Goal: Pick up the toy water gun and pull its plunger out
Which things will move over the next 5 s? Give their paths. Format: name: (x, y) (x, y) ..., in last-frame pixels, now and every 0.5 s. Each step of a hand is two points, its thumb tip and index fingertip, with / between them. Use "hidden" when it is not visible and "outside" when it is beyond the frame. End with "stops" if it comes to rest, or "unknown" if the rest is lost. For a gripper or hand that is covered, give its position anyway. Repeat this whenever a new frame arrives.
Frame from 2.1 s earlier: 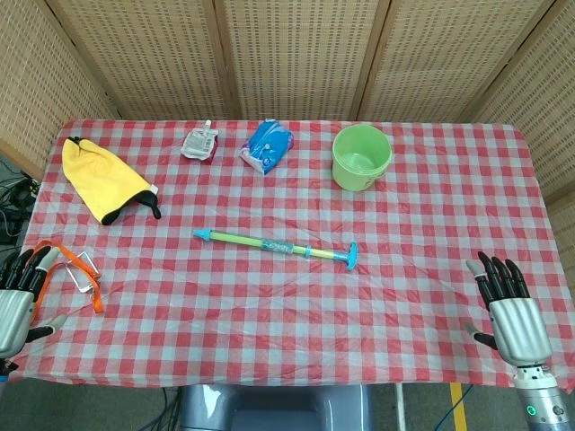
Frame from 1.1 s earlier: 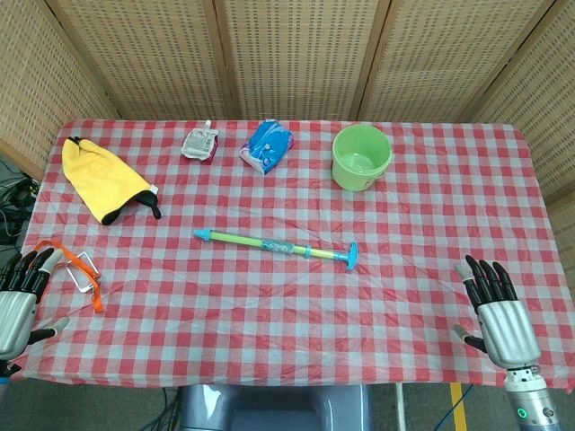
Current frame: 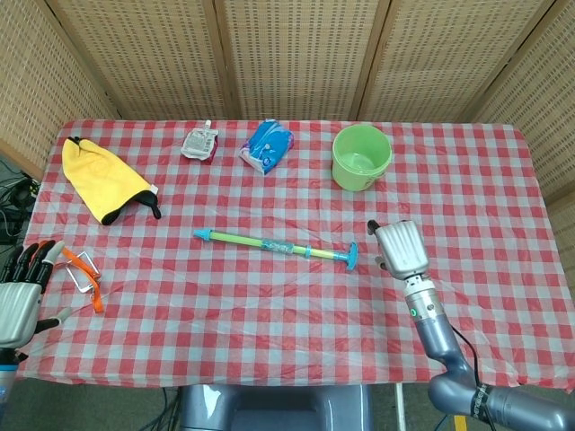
green and blue toy water gun: (276, 246) (276, 246) (276, 246) (276, 246) (276, 248) (278, 251) (274, 253) (269, 252) (266, 250) (255, 242) (254, 240)
left robot hand: (71, 310)/(63, 243) (75, 309)/(70, 243) (77, 309)/(73, 244) (77, 309)/(73, 244) (77, 309)/(74, 243) (79, 309)/(77, 243) (87, 310)/(89, 245) (103, 298)/(113, 234) (117, 289)/(129, 224) (137, 275)/(152, 212) (184, 259)/(191, 218)
right robot hand: (377, 260)/(370, 232) (355, 265)/(349, 237) (339, 269)/(331, 243) (336, 270)/(328, 245) (340, 267)/(334, 244) (344, 265)/(339, 244) (344, 262)/(339, 241) (339, 260)/(334, 239) (337, 258)/(332, 237) (329, 252)/(324, 233) (329, 251)/(325, 232)

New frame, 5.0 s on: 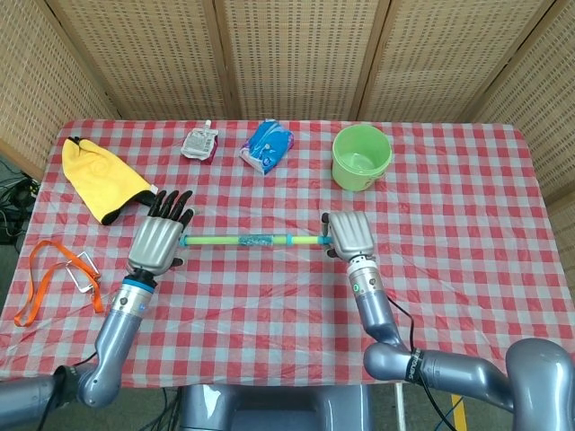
green and blue toy water gun: (254, 240) (248, 239) (249, 243) (249, 245) (251, 249) stops
left robot hand: (184, 259)/(191, 218) (201, 252)/(205, 220) (208, 254)/(213, 225) (213, 256)/(218, 229) (218, 260)/(220, 235) (222, 262)/(225, 237) (225, 260)/(226, 242) (223, 261)/(225, 243) (223, 263)/(224, 244) (220, 268)/(222, 242) (223, 263)/(225, 244)

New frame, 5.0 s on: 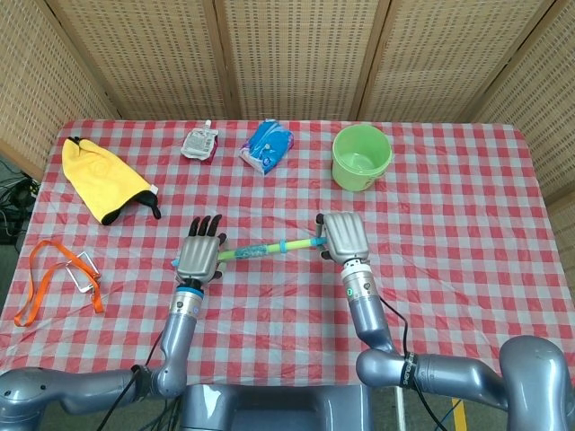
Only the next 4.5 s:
green and blue toy water gun: (253, 251) (252, 248) (250, 244) (249, 241) (250, 238) (251, 236) (257, 233) (268, 233) (284, 237) (293, 239)
left robot hand: (223, 263)/(225, 244) (221, 261)/(221, 242) (214, 258)/(214, 240) (206, 257)/(206, 238) (198, 256)/(198, 236) (190, 256)/(191, 236) (182, 255)/(183, 235) (181, 256)/(183, 237) (188, 263)/(191, 228) (189, 271)/(192, 213)
right robot hand: (323, 251)/(319, 233) (323, 250)/(320, 232) (324, 245)/(323, 227) (333, 241)/(332, 223) (344, 237)/(343, 219) (355, 232)/(355, 215) (373, 226)/(375, 208) (394, 224)/(398, 206) (413, 231)/(417, 207) (420, 239)/(426, 205)

